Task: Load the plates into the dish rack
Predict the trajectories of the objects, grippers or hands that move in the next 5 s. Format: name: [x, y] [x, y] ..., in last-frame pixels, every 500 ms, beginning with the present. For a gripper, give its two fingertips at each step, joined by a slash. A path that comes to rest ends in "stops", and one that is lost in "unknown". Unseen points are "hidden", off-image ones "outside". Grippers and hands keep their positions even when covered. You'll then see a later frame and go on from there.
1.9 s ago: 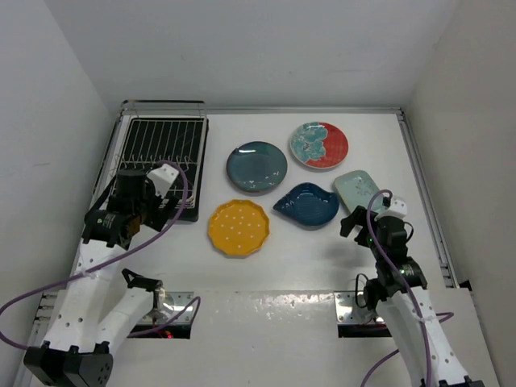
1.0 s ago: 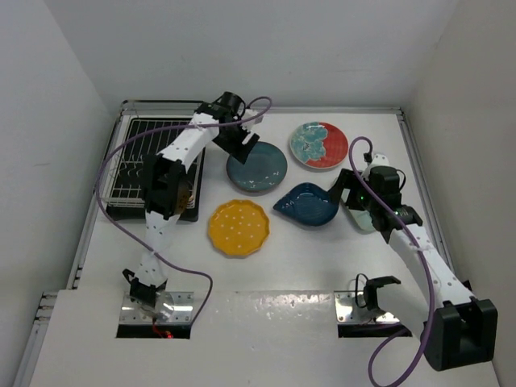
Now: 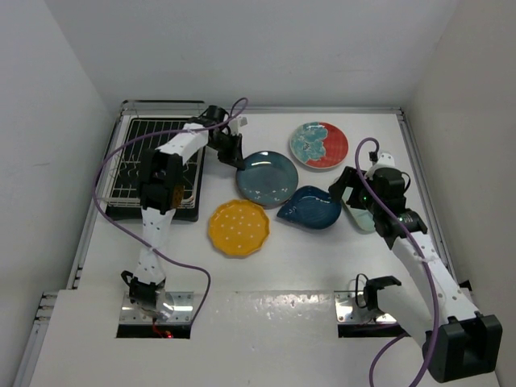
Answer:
dark teal round plate: [267, 177] [242, 136] [167, 87] [117, 135] [106, 148] [109, 161] [112, 162] stops
red plate with teal flower: [319, 145] [319, 145] [319, 145] [319, 145] [319, 145] [319, 145] [319, 145] [319, 145] [319, 145] [313, 140] [283, 135]
robot's left gripper: [245, 169]/[245, 169] [227, 117]/[228, 117] [131, 62]/[131, 62] [91, 105]/[91, 105] [84, 119]/[84, 119] [90, 141]/[90, 141] [76, 137]/[98, 142] [87, 109]/[116, 118] [116, 115]/[142, 126] [130, 119]/[156, 131] [164, 122]/[188, 138]
robot's right gripper: [331, 187]/[355, 191] [330, 184]/[354, 188] [316, 178]/[337, 181] [298, 167]/[319, 168] [298, 170]/[320, 170] [299, 170]/[320, 170] [298, 186]/[322, 187] [332, 193]/[353, 206] [339, 143]/[352, 153] [337, 149]/[341, 154] [322, 143]/[322, 143]

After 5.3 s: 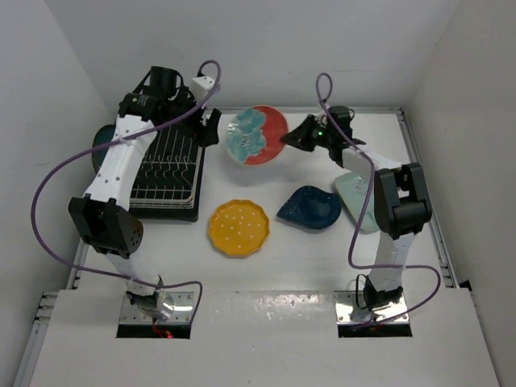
red plate with teal flower: [256, 135] [223, 154] [223, 150] [197, 138] [147, 130] [125, 145] [128, 145] [123, 139] [121, 143] [115, 141] [123, 159]
robot's left gripper: [200, 126]/[219, 142] [192, 127]/[212, 138] [200, 143]/[211, 150] [195, 145]/[196, 145] [108, 114]/[109, 115] [112, 146]/[114, 146] [108, 136]/[110, 136] [106, 142]/[108, 142] [106, 143]/[108, 143] [96, 139]/[98, 139] [108, 159]/[110, 159]
robot's right gripper: [282, 138]/[283, 138] [253, 147]/[253, 147] [253, 142]/[253, 142] [249, 136]/[256, 140] [254, 134]/[266, 137] [253, 134]/[266, 137] [253, 136]/[267, 139] [255, 137]/[269, 140] [257, 135]/[271, 138] stops

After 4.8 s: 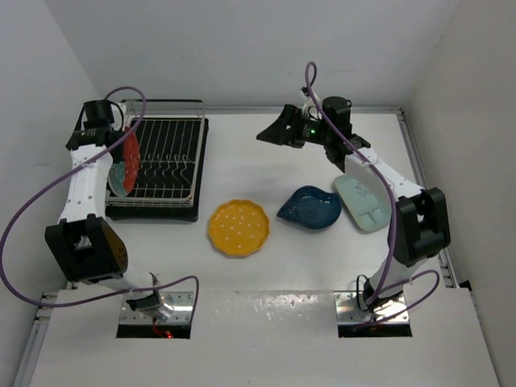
yellow dotted plate: [239, 227] [239, 227] [239, 227] [239, 227] [236, 229] [242, 222] [252, 222] [261, 225] [263, 208] [216, 125] [139, 120]
robot's left gripper: [108, 160]/[110, 160] [95, 155]/[116, 155] [102, 118]/[130, 122] [152, 131]/[173, 141] [154, 132]/[176, 142] [213, 167]/[227, 182] [235, 192]/[242, 202] [245, 212]/[246, 214] [241, 201]/[241, 201] [191, 127]/[191, 127] [100, 139]/[101, 139]
robot's right gripper: [259, 136]/[273, 138] [265, 142]/[282, 146] [277, 202]/[284, 200] [253, 212]/[268, 204] [255, 211]/[255, 211] [265, 196]/[265, 196] [270, 199]/[270, 199] [268, 193]/[268, 193] [265, 185]/[278, 179] [269, 176]/[289, 170] [272, 180]/[292, 176]

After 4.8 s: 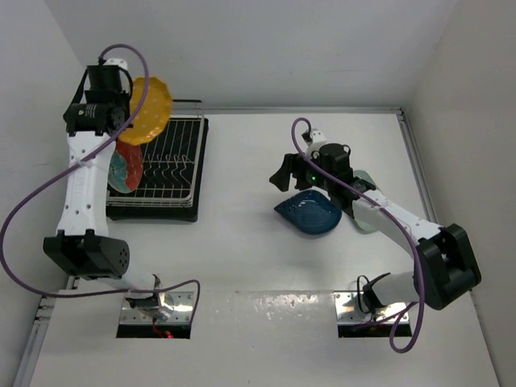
yellow dotted plate: [143, 111] [131, 138] [124, 150] [120, 155] [120, 159] [120, 160] [126, 160] stops
dark blue leaf-shaped plate: [310, 212] [310, 212] [310, 212] [310, 212] [310, 212] [310, 212] [310, 212] [310, 212] [310, 212] [310, 212] [291, 206]
robot's left gripper: [117, 121]/[117, 121] [103, 157]/[104, 157] [102, 165]/[102, 165] [108, 163]/[108, 163] [112, 171]/[112, 171] [113, 177]/[113, 177] [120, 181]/[120, 181] [110, 175]/[128, 167] [127, 141]/[157, 140] [164, 143]/[191, 151] [179, 150]/[204, 162]
robot's right gripper: [271, 178]/[291, 174] [272, 179]/[292, 176] [273, 179]/[293, 176] [273, 180]/[293, 177] [273, 180]/[293, 177] [274, 180]/[293, 177] [274, 181]/[293, 178] [276, 181]/[296, 178] [316, 192]/[328, 196] [328, 219]/[348, 229] [313, 204]/[313, 204]

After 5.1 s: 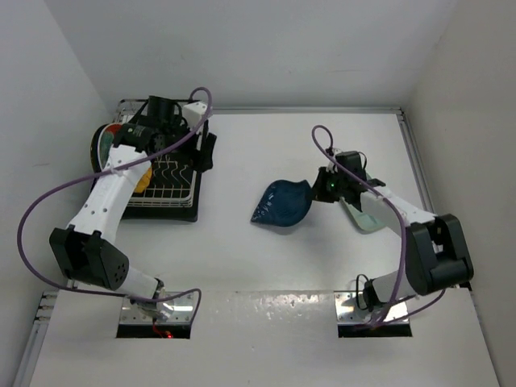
dark blue leaf-shaped plate: [284, 203] [250, 187] [239, 175] [161, 133] [143, 153] [146, 163] [153, 165] stops
pale green rectangular plate: [363, 201] [363, 201] [363, 201] [363, 201] [363, 201] [363, 201] [363, 201] [363, 201] [362, 200] [354, 194] [323, 187]
robot's left gripper: [190, 153]/[213, 167] [228, 170]/[243, 183] [228, 167]/[229, 168] [142, 125]/[144, 125] [126, 146]/[128, 146] [136, 159]/[138, 159] [136, 165]/[141, 165] [126, 162]/[147, 160] [123, 153]/[146, 151] [122, 151]/[146, 150] [156, 138]/[181, 145]
robot's right gripper: [308, 196]/[308, 196] [275, 175]/[275, 175] [263, 167]/[274, 167] [266, 157]/[282, 158] [268, 161]/[285, 163] [271, 164]/[288, 165] [293, 164]/[312, 171] [375, 185]/[391, 207] [386, 216]/[397, 239] [378, 214]/[378, 214] [352, 189]/[352, 189]

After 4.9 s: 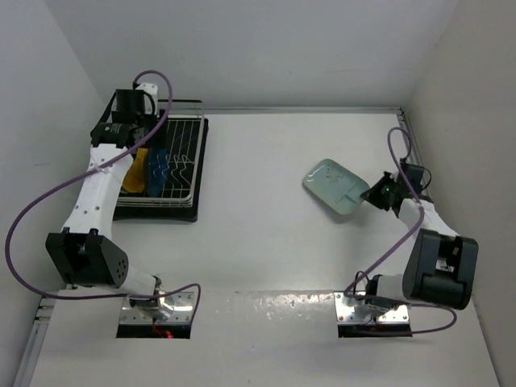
pale green rectangular plate: [336, 186] [284, 189] [259, 192] [250, 189] [186, 146] [166, 153] [166, 158] [168, 161] [169, 163] stops
robot's left gripper: [136, 138]/[162, 141] [217, 151]/[235, 167] [247, 169]/[255, 184] [243, 180]/[243, 181] [175, 133]/[175, 133] [155, 144]/[155, 144] [156, 149]/[157, 149] [152, 145]/[152, 145] [160, 157]/[161, 157] [152, 159]/[165, 163] [137, 142]/[159, 150]
robot's right gripper: [364, 195]/[364, 195] [314, 182]/[314, 182] [281, 173]/[281, 173] [277, 165]/[280, 164] [278, 152]/[298, 151] [281, 154]/[302, 155] [286, 155]/[307, 157] [287, 155]/[307, 158] [289, 155]/[309, 157] [289, 156]/[310, 159] [301, 164]/[323, 168]

